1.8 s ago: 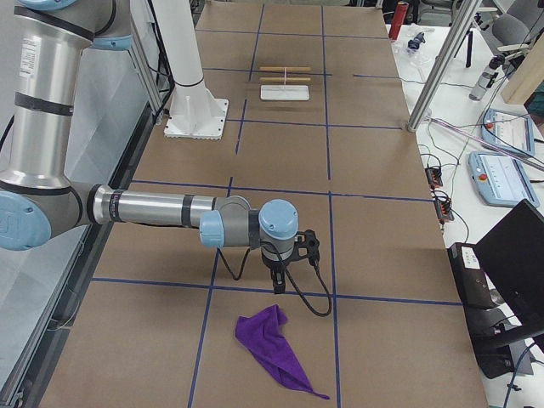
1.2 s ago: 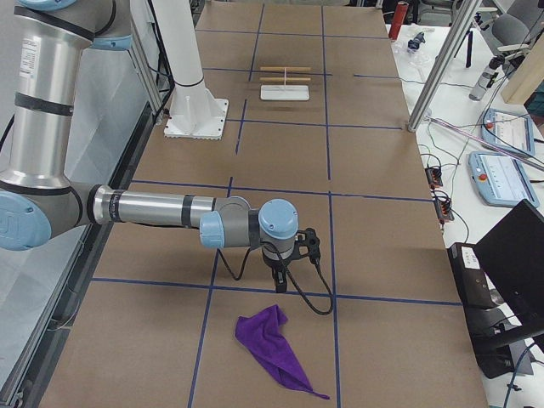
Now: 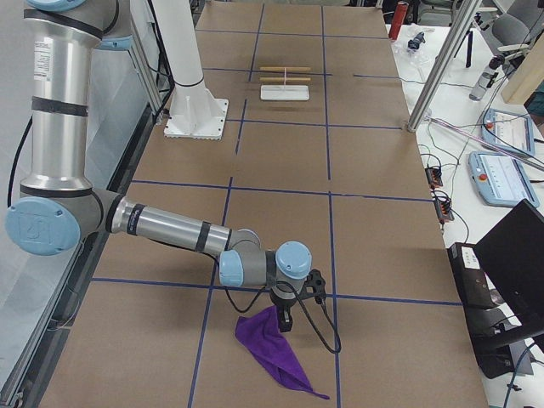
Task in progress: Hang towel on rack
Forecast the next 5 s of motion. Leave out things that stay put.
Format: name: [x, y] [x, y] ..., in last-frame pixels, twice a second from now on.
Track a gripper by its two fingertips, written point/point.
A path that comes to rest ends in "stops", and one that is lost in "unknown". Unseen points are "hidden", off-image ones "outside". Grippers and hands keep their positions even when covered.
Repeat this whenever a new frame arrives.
purple towel: [274, 349] [274, 349] [274, 349] [274, 350] [278, 327] [288, 271] [295, 215] [298, 158] [301, 102] [299, 91] [297, 81]
robot's left gripper: outside outside outside outside outside outside outside [324, 4]/[327, 5] [316, 28]/[325, 28] [306, 46]/[319, 44] [302, 55]/[316, 52]
robot's right gripper: [277, 297]/[282, 325] [277, 295]/[281, 324] [271, 297]/[275, 324] [266, 311]/[267, 319] [272, 305]/[272, 306] [284, 258]/[284, 258] [304, 179]/[305, 179] [311, 108]/[311, 109] [299, 77]/[299, 78] [294, 65]/[294, 65] [294, 58]/[295, 58]

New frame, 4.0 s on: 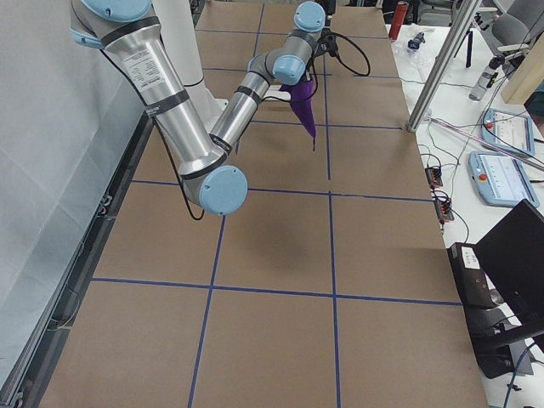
purple towel: [301, 102] [299, 91] [297, 82] [297, 80] [297, 79] [297, 79] [295, 80] [292, 80] stops
robot's left gripper: [316, 28]/[325, 27] [306, 45]/[319, 44] [302, 55]/[316, 52] [300, 58]/[312, 55] [302, 61]/[311, 59] [307, 61]/[307, 61] [306, 60]/[306, 60] [304, 59]/[304, 59] [293, 53]/[293, 53] [284, 46]/[284, 46] [285, 45]/[285, 45]
robot's right gripper: [299, 78]/[299, 78] [294, 65]/[294, 65] [294, 58]/[295, 58] [294, 55]/[294, 56] [293, 54]/[293, 54] [292, 54]/[292, 54] [291, 51]/[294, 57] [291, 54]/[301, 73] [298, 77]/[307, 98] [300, 86]/[308, 106] [303, 94]/[310, 114]

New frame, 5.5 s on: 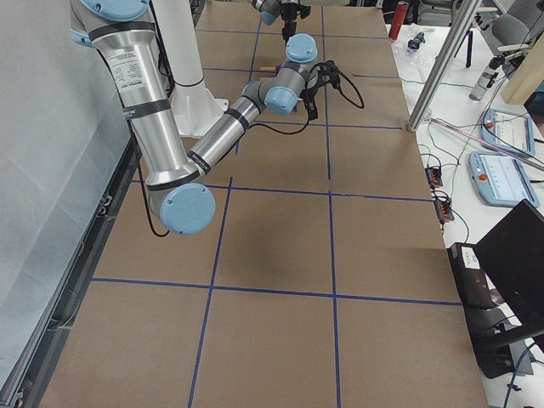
robot's left gripper: [286, 49]/[288, 47] [292, 44]/[297, 40] [306, 33]/[306, 33] [319, 9]/[315, 15] outside outside stops
robot's right gripper: [305, 98]/[312, 119] [314, 115]/[319, 137] [326, 172]/[330, 196] [325, 229]/[334, 256] [314, 247]/[324, 275] [306, 251]/[314, 280] [291, 263]/[298, 292] [275, 270]/[280, 300] [283, 268]/[285, 298] [287, 265]/[286, 294] [292, 261]/[292, 291]

